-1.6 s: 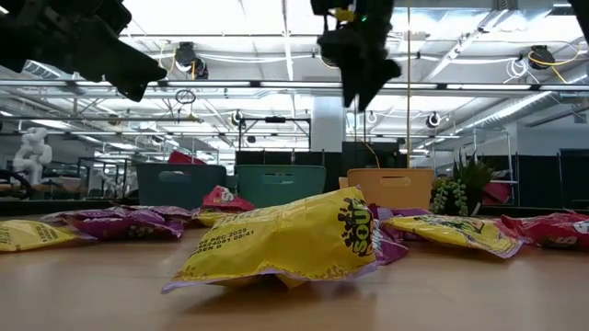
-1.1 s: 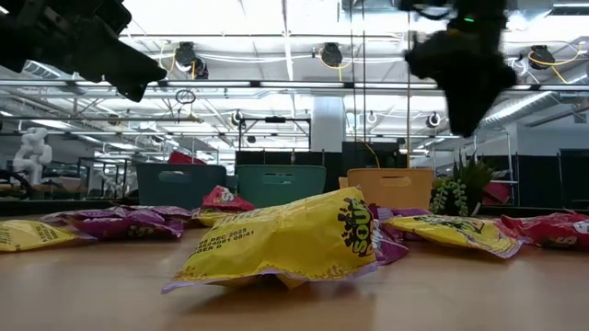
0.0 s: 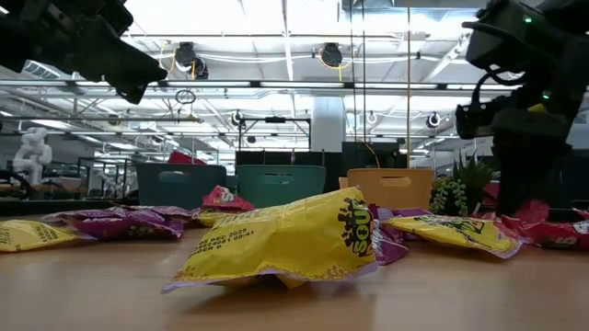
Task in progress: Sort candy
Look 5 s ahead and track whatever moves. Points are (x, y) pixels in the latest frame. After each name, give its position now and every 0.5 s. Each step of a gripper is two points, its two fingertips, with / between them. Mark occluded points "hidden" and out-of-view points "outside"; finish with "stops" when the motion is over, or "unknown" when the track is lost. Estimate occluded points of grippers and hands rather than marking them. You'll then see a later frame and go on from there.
purple candy packet: (81, 218) (81, 218) (81, 218) (81, 218) (81, 218) (81, 218) (81, 218) (81, 218) (84, 217) (105, 205) (145, 178)
robot's left gripper: (165, 73)/(157, 64) (166, 72)/(157, 63) (168, 65)/(160, 55) (172, 51)/(164, 39) (174, 57)/(163, 41) (176, 83)/(173, 67) (135, 132)/(140, 120) (82, 190)/(95, 185) (85, 214)/(97, 214) (89, 220)/(91, 220) (121, 139)/(122, 139)
robot's right gripper: (513, 229)/(513, 229) (421, 114)/(421, 114) (391, 119)/(392, 119) (384, 133)/(397, 135) (386, 132)/(402, 140) (389, 129)/(402, 136) (401, 124)/(410, 132) (398, 123)/(406, 128) (397, 123)/(405, 128) (397, 123)/(404, 127) (385, 118)/(392, 123)

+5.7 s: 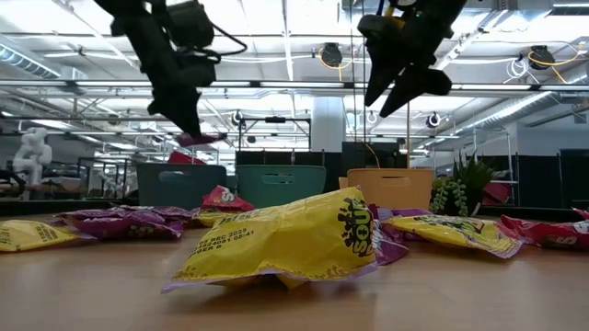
robot's left gripper: (198, 137)/(198, 137) (192, 153)/(196, 153) (176, 134)/(181, 130) (157, 126)/(166, 121) (182, 171)/(194, 165) (161, 236)/(174, 234) (163, 223)/(163, 223) (180, 180)/(182, 179) (166, 186)/(180, 181) (170, 185)/(190, 178) (184, 201)/(196, 198)
robot's right gripper: (366, 107)/(380, 117) (366, 101)/(382, 111) (367, 100)/(382, 110) (373, 94)/(383, 104) (382, 92)/(389, 102) (390, 90)/(396, 100) stops

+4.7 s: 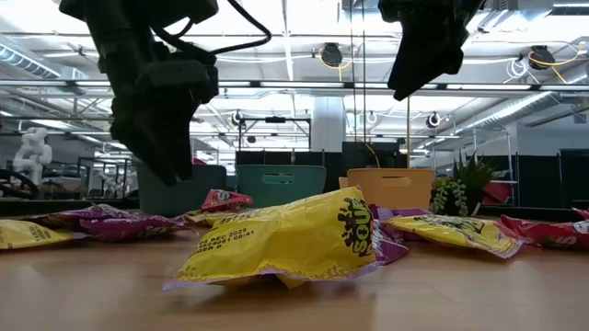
purple candy packet: (151, 221) (150, 220) (147, 219) (163, 155) (181, 130) hidden hidden hidden hidden hidden hidden
red candy packet: (583, 216) (583, 216) (583, 216) (583, 216) (583, 216) (583, 216) (583, 216) (583, 216) (583, 216) (585, 222) (562, 190)
robot's left gripper: (175, 183)/(189, 178) (160, 236)/(171, 239) (149, 246)/(150, 248) (183, 167)/(183, 167) (206, 129)/(206, 129) (198, 147)/(202, 147) (196, 147)/(201, 147) (179, 135)/(180, 133) (179, 79)/(180, 71) (171, 68)/(172, 58) (168, 66)/(166, 56)
robot's right gripper: (390, 90)/(396, 100) (390, 90)/(396, 100) (388, 89)/(394, 99) (385, 87)/(391, 97) (372, 76)/(381, 90) (368, 76)/(382, 91) (367, 80)/(381, 94) (444, 138)/(464, 142) outside outside (555, 193)/(558, 193)

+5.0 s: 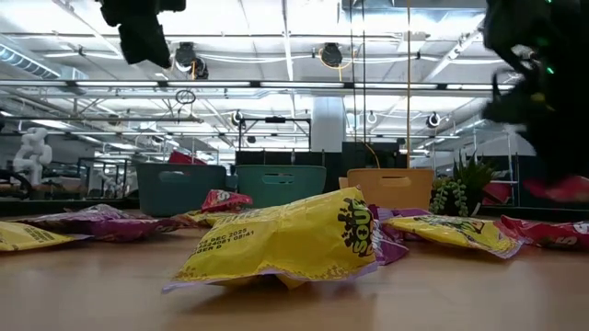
red candy packet: (562, 190) (440, 97) hidden hidden hidden hidden hidden hidden hidden hidden hidden
robot's left gripper: (168, 66)/(166, 56) (156, 73)/(150, 62) (138, 71)/(131, 58) stops
robot's right gripper: (555, 193)/(558, 193) (431, 99)/(432, 100) (386, 123)/(391, 124) (382, 125)/(401, 131) (440, 105)/(462, 113) outside outside outside outside (458, 76)/(458, 76) (399, 71)/(399, 71)

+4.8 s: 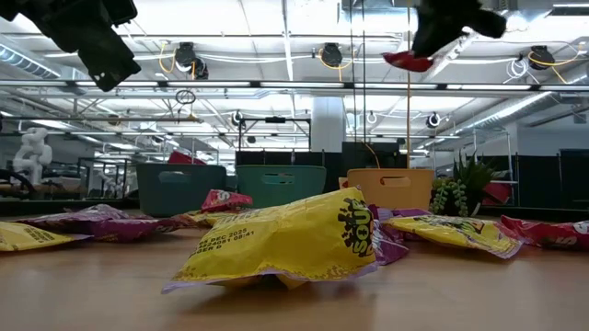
red candy packet: (408, 62) (397, 74) (386, 87) (375, 100) hidden hidden hidden hidden hidden hidden hidden
robot's left gripper: (138, 71)/(131, 58) (138, 71)/(131, 58) (138, 71)/(131, 58) (138, 71)/(131, 58) (138, 71)/(131, 58) (138, 71)/(131, 58) (138, 70)/(131, 58) (139, 69)/(132, 57) (139, 67)/(132, 55) (145, 76)/(141, 65) (143, 89)/(139, 78)
robot's right gripper: (411, 63)/(412, 64) (386, 81)/(386, 82) (388, 89)/(388, 89) (376, 103)/(377, 103) (389, 137)/(401, 135) (393, 131)/(408, 130) (404, 80)/(423, 88) (427, 72)/(447, 86) (426, 93)/(441, 107) (428, 124)/(436, 134) (412, 146)/(420, 153)

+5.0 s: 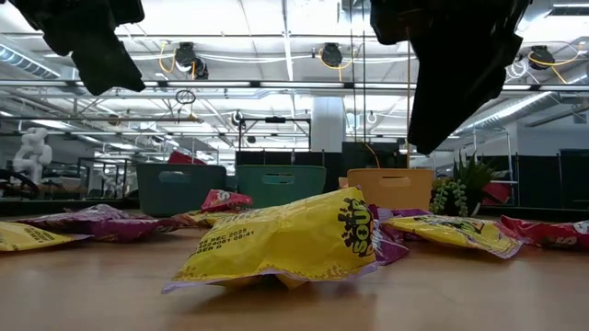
yellow candy packet: (456, 234) (461, 238) (440, 238) (420, 132) (333, 82) (299, 93) (290, 123) hidden hidden hidden hidden
robot's left gripper: (143, 89)/(139, 78) (143, 91)/(139, 81) (143, 90)/(138, 81) (143, 91)/(138, 81) (143, 92)/(138, 83) (143, 91)/(139, 82) (152, 90)/(148, 82) (149, 98)/(143, 87) (152, 97)/(143, 79) (118, 136)/(132, 121) (104, 178)/(126, 171)
robot's right gripper: (412, 146)/(420, 153) (454, 231)/(456, 230) (448, 294)/(454, 284) (421, 147)/(421, 147) (316, 71)/(316, 71) (296, 95)/(296, 95) (282, 128)/(283, 128) (277, 125)/(286, 131) (275, 111)/(286, 125) (303, 119)/(315, 135) (304, 107)/(315, 126)

